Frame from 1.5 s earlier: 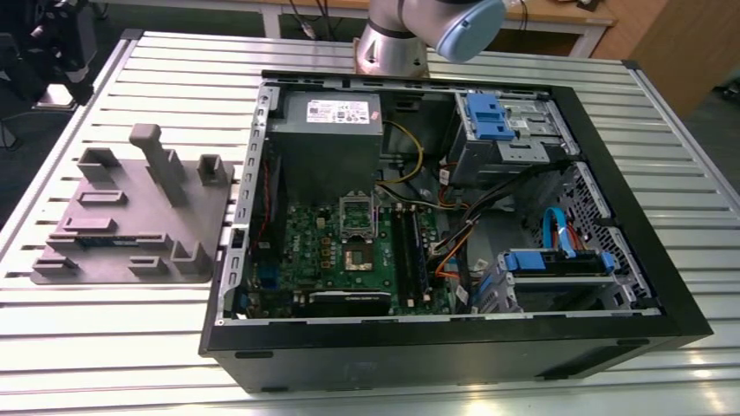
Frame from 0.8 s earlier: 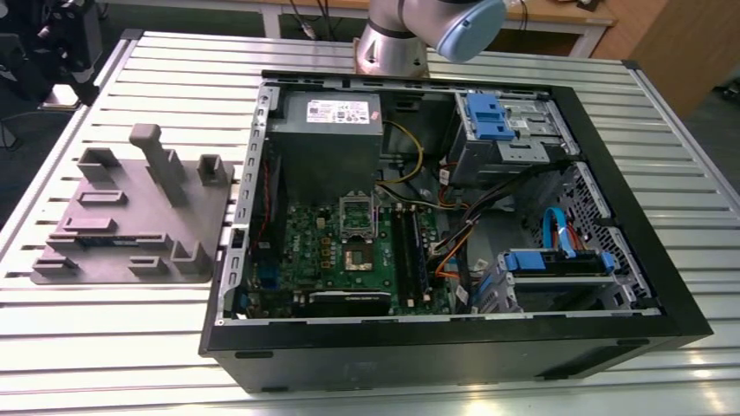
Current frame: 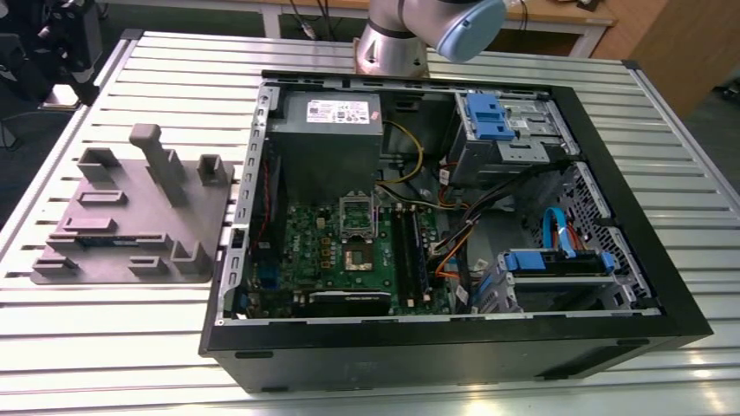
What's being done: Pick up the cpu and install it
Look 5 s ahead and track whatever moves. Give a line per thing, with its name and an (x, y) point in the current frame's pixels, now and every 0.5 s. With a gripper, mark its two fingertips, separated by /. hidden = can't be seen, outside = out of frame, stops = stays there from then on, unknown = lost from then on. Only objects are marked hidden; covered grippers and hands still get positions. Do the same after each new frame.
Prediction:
square silver CPU: (61, 96) (62, 96) (64, 96) (69, 97) (73, 97) (73, 97) (74, 97) (75, 97) stops
gripper: (96, 98)/(58, 97) (96, 98)/(58, 97) (98, 98)/(61, 97) (104, 98)/(66, 97) (108, 98)/(70, 97) (108, 98)/(70, 97) (110, 99)/(72, 97) stops

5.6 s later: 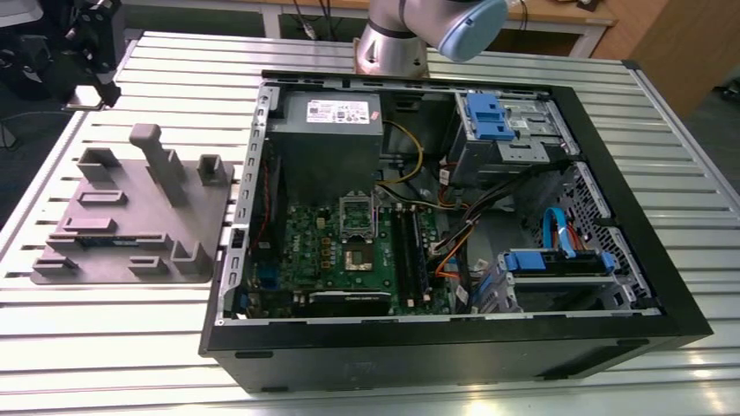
square silver CPU: (83, 98) (85, 98) (86, 98) (88, 98) (90, 98) (94, 99) (100, 99) (106, 100) (112, 100) (119, 101) (130, 102)
gripper: (118, 99)/(80, 98) (120, 99)/(83, 98) (123, 99)/(86, 98) (123, 99)/(86, 98) (123, 99)/(86, 98) (127, 99)/(90, 98) (135, 99)/(97, 98) (143, 100)/(106, 99) (146, 102)/(109, 100) (152, 103)/(114, 101) (161, 103)/(124, 102)

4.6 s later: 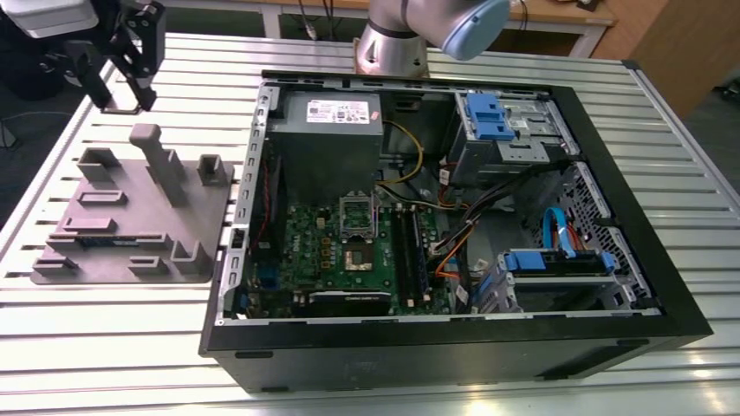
square silver CPU: (120, 102) (132, 102) (144, 102) (160, 103) (166, 103) (168, 103) (168, 103) (171, 103) (176, 104) (182, 104) (190, 104)
gripper: (153, 103)/(116, 102) (164, 104)/(127, 102) (177, 104)/(140, 102) (189, 105)/(152, 103) (196, 105)/(159, 103) (196, 105)/(160, 103) (197, 105)/(160, 103) (199, 105)/(162, 103) (205, 105)/(168, 104) (210, 106)/(174, 104) (216, 106)/(180, 104)

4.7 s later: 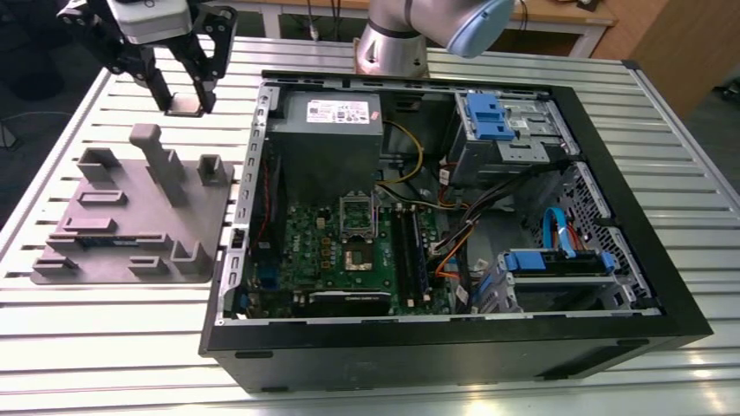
square silver CPU: (184, 104) (194, 104) (205, 105) (215, 105) (225, 105) (234, 106) (234, 106) (234, 108) (237, 109) (244, 112) (259, 113)
gripper: (213, 106)/(176, 104) (219, 106)/(183, 104) (228, 107)/(191, 105) (239, 107)/(203, 105) (252, 108)/(216, 106) (260, 108)/(224, 106) (260, 108)/(224, 106) (260, 109)/(224, 107) (259, 112)/(223, 110) (269, 114)/(232, 113) (285, 115)/(248, 113)

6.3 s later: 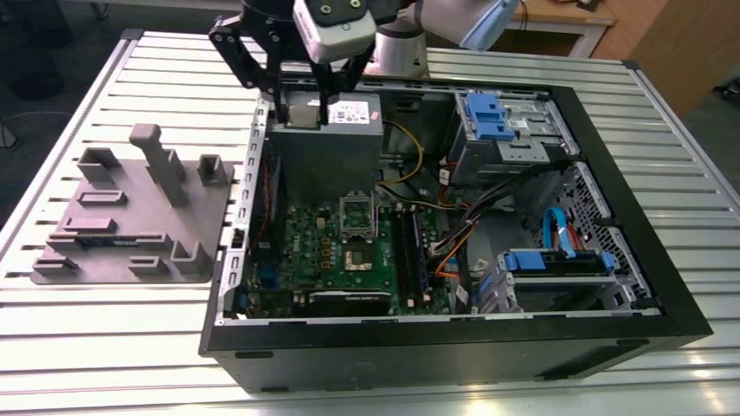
square silver CPU: (303, 117) (322, 117) (342, 118) (362, 119) (377, 120) (395, 121) (399, 121) (399, 122) (399, 124) stops
gripper: (324, 119)/(288, 117) (341, 120)/(305, 118) (360, 121)/(324, 119) (380, 122)/(345, 120) (401, 123)/(366, 121) (418, 124)/(383, 122) (419, 124)/(384, 122) (419, 125)/(384, 123) (419, 127)/(384, 125) stops

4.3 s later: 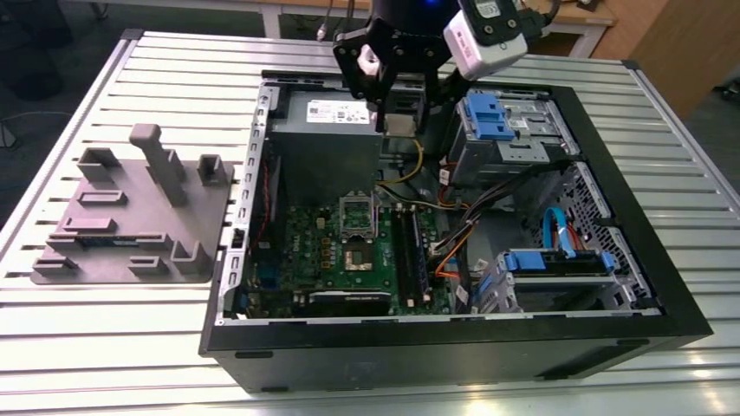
square silver CPU: (399, 125) (400, 127) (400, 129) (400, 129) (400, 130) (400, 131) (400, 131) (400, 132) (401, 132) (401, 134) (400, 140)

